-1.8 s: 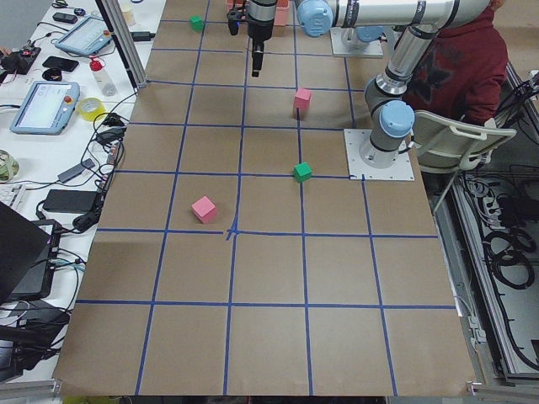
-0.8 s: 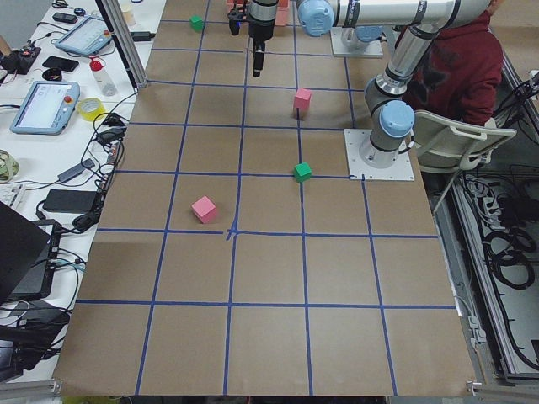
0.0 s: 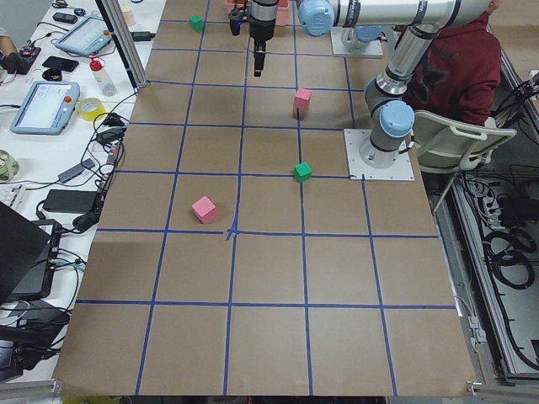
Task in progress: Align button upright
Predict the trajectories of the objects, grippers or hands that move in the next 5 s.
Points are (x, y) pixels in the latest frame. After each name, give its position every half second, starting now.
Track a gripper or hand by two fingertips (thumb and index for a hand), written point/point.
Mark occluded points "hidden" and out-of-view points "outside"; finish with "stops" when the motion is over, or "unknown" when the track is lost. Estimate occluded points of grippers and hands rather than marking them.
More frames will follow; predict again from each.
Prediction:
robot's right gripper: outside outside outside outside outside (262, 4)/outside (262, 10)/(265, 1) (263, 11)/(265, 6) (257, 2)/outside outside (240, 2)/outside

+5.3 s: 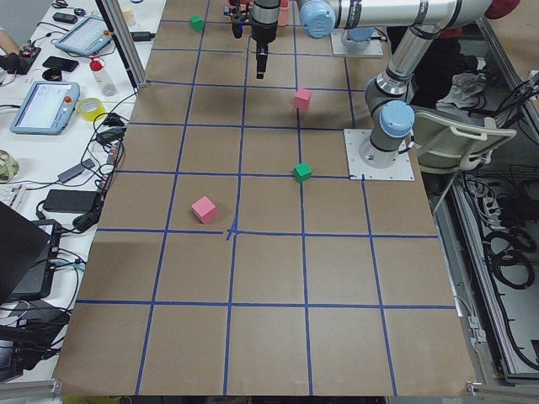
yellow and black push button: (232, 11) (228, 34) (225, 53) (226, 66) (227, 78) (228, 88) stops
robot's right gripper: (237, 13)/(239, 10) (231, 35)/(234, 31) (230, 59)/(233, 55) (231, 77)/(235, 73) (234, 87)/(237, 83) (232, 87)/(237, 81) (240, 69)/(246, 58) (255, 33)/(259, 21) (262, 12)/(263, 2) (261, 9)/outside (259, 4)/outside

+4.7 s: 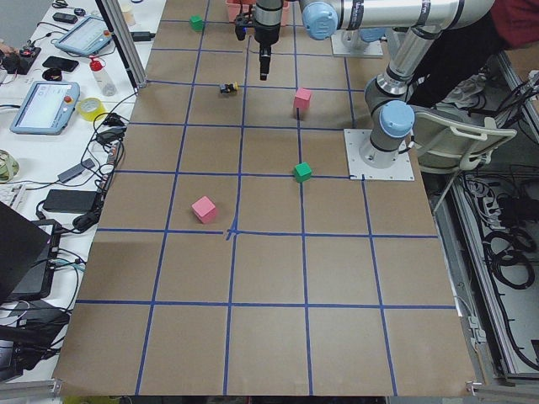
hand on the left: (10, 54)/(16, 53) (10, 54)/(16, 53) (10, 54)/(16, 53) (10, 54)/(16, 53) (10, 53)/(16, 52) (11, 49)/(19, 47) (28, 32)/(35, 32) (39, 34)/(47, 36) (42, 36)/(51, 36) stops
robot's left gripper: (264, 81)/(264, 63) (264, 81)/(264, 63) (264, 81)/(264, 64) (265, 85)/(263, 68) (259, 90)/(257, 74) (257, 94)/(253, 79) (249, 94)/(245, 79) (238, 90)/(234, 76) (234, 92)/(232, 79) (232, 93)/(231, 83) (233, 94)/(231, 85)
robot's right gripper: (260, 8)/outside (260, 3)/outside (261, 0)/outside outside outside outside outside stops

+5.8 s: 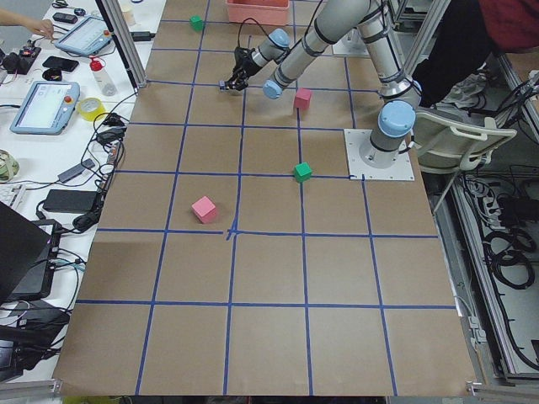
yellow and black push button: (228, 85) (231, 79) (235, 75) (241, 73) (242, 73) (240, 80) stops
hand on the left: (44, 35)/(52, 38) (46, 37)/(54, 39) (40, 41)/(48, 42) (20, 47)/(27, 46) (11, 56)/(17, 55) (9, 56)/(14, 56) (4, 57)/(9, 55) (1, 57)/(5, 55) (1, 57)/(4, 55) outside outside
robot's left gripper: (230, 89)/(229, 83) (227, 83)/(227, 78) (242, 77)/(240, 72) (252, 74)/(248, 69) (246, 75)/(242, 71) (245, 80)/(241, 76) (246, 82)/(239, 75) (242, 79)/(231, 66) (249, 62)/(244, 45) (255, 54)/(255, 38) (253, 69)/(253, 54)

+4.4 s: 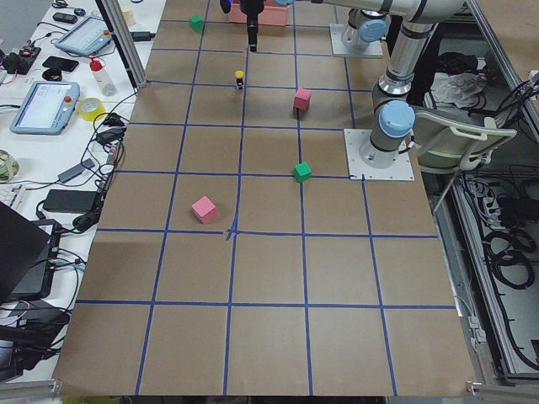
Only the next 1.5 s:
robot's left gripper: (254, 52)/(254, 35) (253, 67)/(254, 52) (252, 73)/(253, 57) (253, 73)/(254, 57)
robot's right gripper: (265, 2)/outside (265, 2)/outside (264, 3)/outside (250, 23)/(251, 11)

